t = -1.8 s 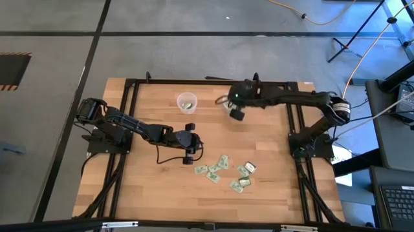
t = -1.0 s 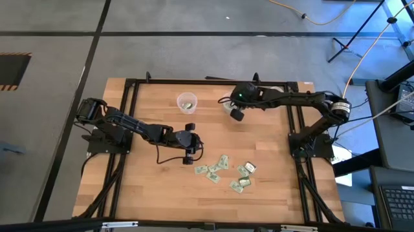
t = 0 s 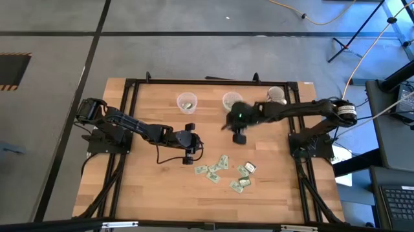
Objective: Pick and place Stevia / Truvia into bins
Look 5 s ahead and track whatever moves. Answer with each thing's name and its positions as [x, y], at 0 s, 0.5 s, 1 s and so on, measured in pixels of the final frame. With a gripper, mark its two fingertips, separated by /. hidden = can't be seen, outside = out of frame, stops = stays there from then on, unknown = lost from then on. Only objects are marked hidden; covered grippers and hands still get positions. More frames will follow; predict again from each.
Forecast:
light green Stevia packet: [223, 161] hidden hidden hidden [223, 148] hidden hidden hidden hidden [233, 103] [233, 103]
robot's right gripper: [228, 130]/[228, 126] [225, 156]/[224, 152] [223, 163]/[222, 160] [223, 161]/[223, 161] [220, 158]/[220, 158] [225, 117]/[225, 117] [231, 100]/[231, 100] [231, 102]/[232, 100] [228, 121]/[229, 116] [224, 157]/[223, 152] [224, 162]/[224, 158]

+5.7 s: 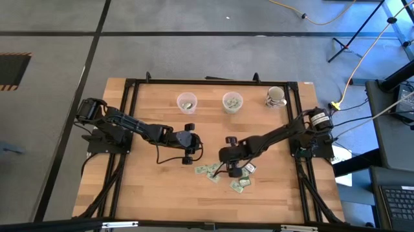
light green Stevia packet: [225, 162] hidden hidden hidden hidden hidden hidden hidden [233, 102] stops
light green Stevia packet: [213, 167] [213, 167] [213, 167] [213, 167] [213, 167] [213, 167] [213, 167] [213, 167] [213, 168] [212, 166] [215, 151]
robot's right gripper: [225, 159]/[225, 159] [226, 128]/[226, 128] [233, 99]/[233, 99] [233, 102]/[233, 102] [232, 103]/[234, 100] [224, 121]/[225, 117] [217, 156]/[216, 153] [217, 167]/[216, 165] [217, 166]/[216, 164] [218, 164]/[218, 163] [218, 159]/[218, 159]

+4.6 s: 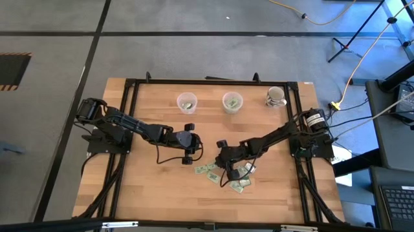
light green Stevia packet: [212, 166] [216, 148] hidden hidden hidden [231, 104] stops
robot's right gripper: [218, 163]/[218, 163] [219, 153]/[218, 153] [232, 106]/[232, 106] [235, 104]/[235, 104] [235, 105]/[236, 103] [235, 132]/[236, 129] [238, 161]/[239, 158] [239, 168]/[240, 165] [240, 169]/[241, 166] [241, 167]/[241, 167] [232, 154]/[232, 154]

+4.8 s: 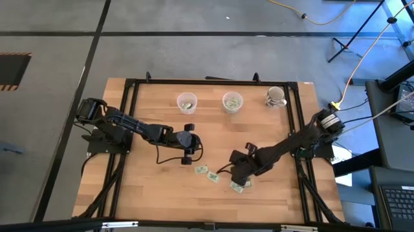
robot's right gripper: [237, 163]/[237, 163] [228, 127]/[228, 127] [228, 99]/[228, 99] [229, 99]/[229, 99] [229, 101]/[230, 99] [229, 151]/[229, 149] [245, 169]/[245, 168] [255, 167]/[259, 163] [254, 169]/[259, 165] [254, 169]/[257, 166] [257, 166]/[257, 166]

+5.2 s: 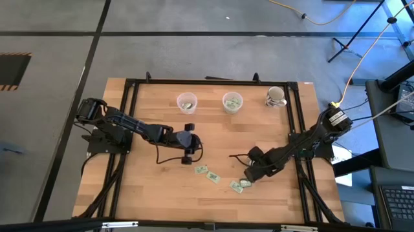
white and green Truvia packet: hidden hidden [219, 166] [217, 166] [217, 166] [216, 165] [201, 128] [189, 107] stops
robot's left gripper: [202, 144]/[201, 148] [211, 158]/[209, 160] [214, 158]/[212, 161] [214, 161]/[212, 164] [213, 162]/[213, 163] [213, 161]/[213, 161] [201, 127]/[201, 128] [183, 104]/[183, 104] stops
robot's right gripper: [258, 165]/[258, 165] [235, 163]/[235, 163] [222, 165]/[222, 164] [219, 165]/[219, 165] [219, 165]/[219, 165] [222, 161]/[223, 156] [229, 154]/[231, 148] stops

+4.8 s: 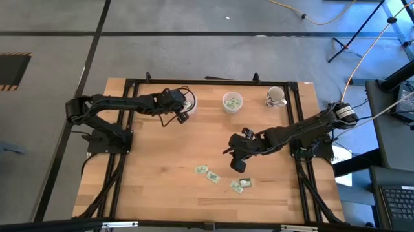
white and green Truvia packet: [245, 182] [245, 182] [245, 182] [245, 182] [245, 182] hidden hidden hidden hidden hidden [212, 168]
robot's left gripper: [184, 105]/[184, 105] [184, 105]/[184, 105] [183, 104]/[184, 105] [187, 103]/[189, 106] [198, 132]/[197, 135] [200, 135]/[200, 138] [200, 134]/[200, 137] [200, 135]/[200, 138] [207, 156]/[205, 159] [211, 160]/[209, 163] [210, 165]/[209, 166]
robot's right gripper: [230, 154]/[232, 148] [230, 154]/[232, 148] [230, 154]/[232, 148] [231, 154]/[233, 149] [243, 177]/[244, 171] [248, 184]/[248, 179] [249, 181]/[249, 180] [247, 181]/[247, 180] [227, 173]/[227, 173] [216, 169]/[215, 168] [214, 167]/[214, 166]

